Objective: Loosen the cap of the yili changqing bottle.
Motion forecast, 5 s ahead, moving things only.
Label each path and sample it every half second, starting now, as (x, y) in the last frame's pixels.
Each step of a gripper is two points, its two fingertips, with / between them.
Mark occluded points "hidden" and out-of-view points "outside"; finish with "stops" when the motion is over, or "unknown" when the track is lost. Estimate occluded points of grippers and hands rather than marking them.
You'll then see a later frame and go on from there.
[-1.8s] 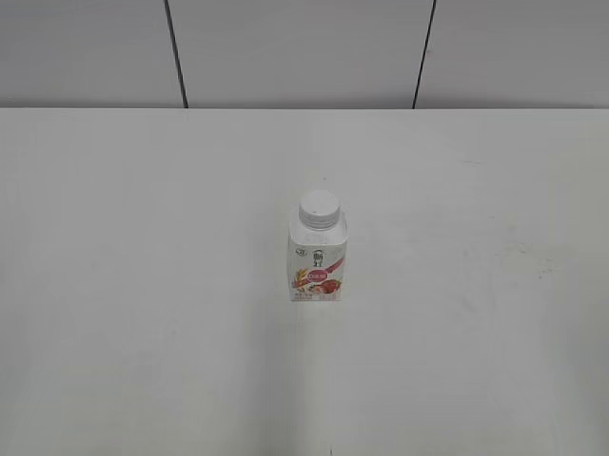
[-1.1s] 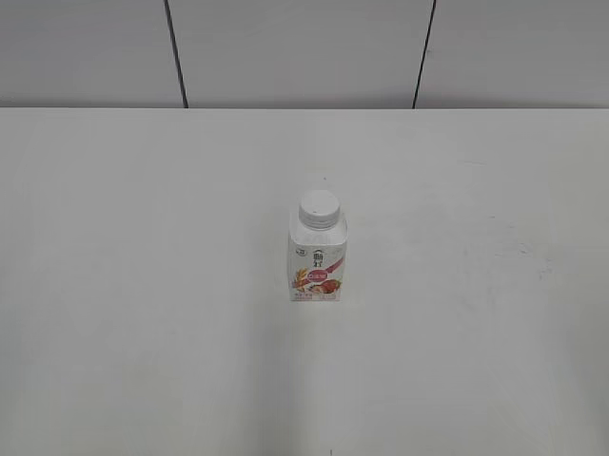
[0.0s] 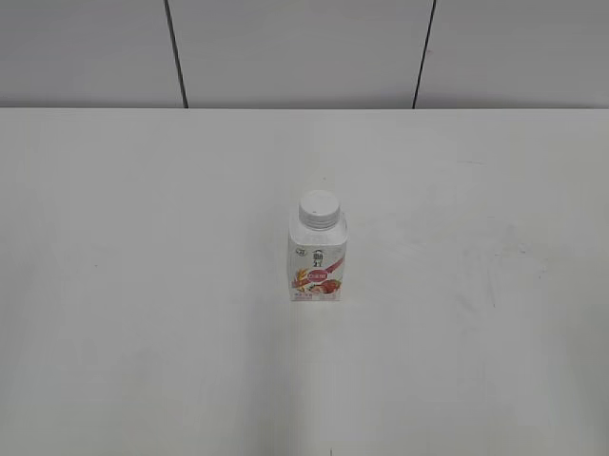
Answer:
robot's left gripper: outside outside outside outside outside (75, 141)/(109, 155) (170, 170)/(199, 204) (231, 205)/(242, 240) (293, 221)/(302, 258) (306, 228)/(313, 257) (306, 230)/(312, 257)

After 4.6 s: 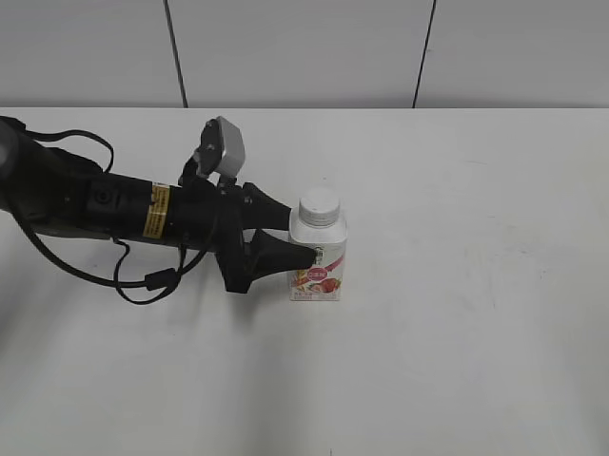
robot's right gripper: outside outside outside (536, 176)/(590, 169) (389, 160)/(437, 150) (304, 174)/(351, 168) (295, 199)/(340, 191) (294, 194)/(339, 186) (303, 208)/(337, 201) (313, 216)/(325, 193) (321, 212)/(319, 185)

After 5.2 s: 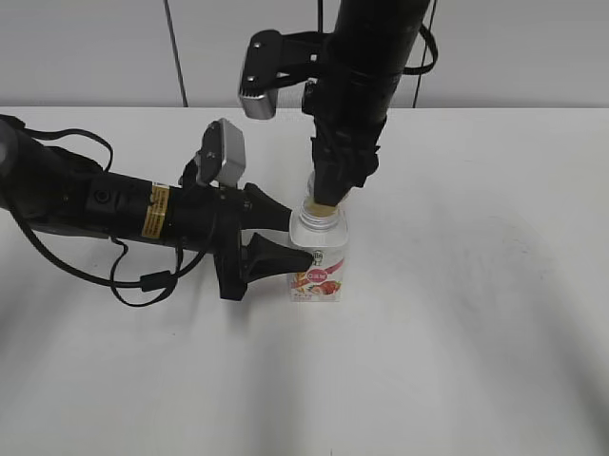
white bottle cap: (327, 187) (344, 163) (432, 167) (469, 228) (444, 256) (443, 259) (441, 263) stops
robot's left gripper: (307, 233)/(311, 261) (307, 233)/(311, 261) (307, 233)/(311, 262) (306, 233)/(311, 261) (307, 233)/(311, 261) (307, 232)/(311, 262) (293, 220)/(298, 261) (254, 191)/(260, 230) (112, 101)/(151, 130) outside/(50, 184) outside/(19, 226)
robot's right gripper: (324, 198)/(322, 170) (319, 167)/(347, 151) (408, 172)/(443, 163) (453, 230)/(488, 225) (427, 255)/(459, 251) (418, 257)/(467, 251) (426, 228)/(477, 222) (448, 168)/(503, 160) (479, 118)/(540, 106) (501, 92)/(565, 78) outside

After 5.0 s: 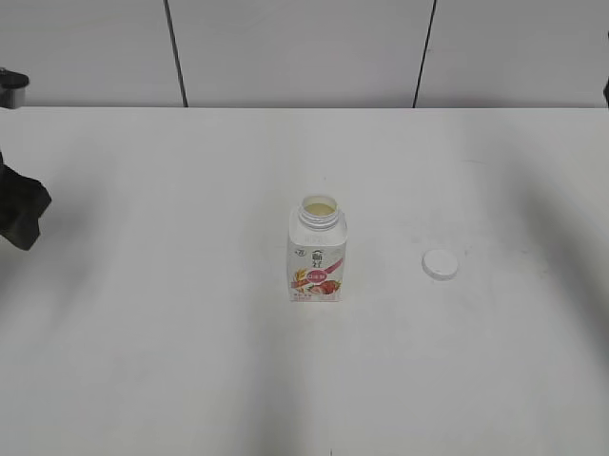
robot's left gripper: outside/(19, 226) outside outside outside outside stops

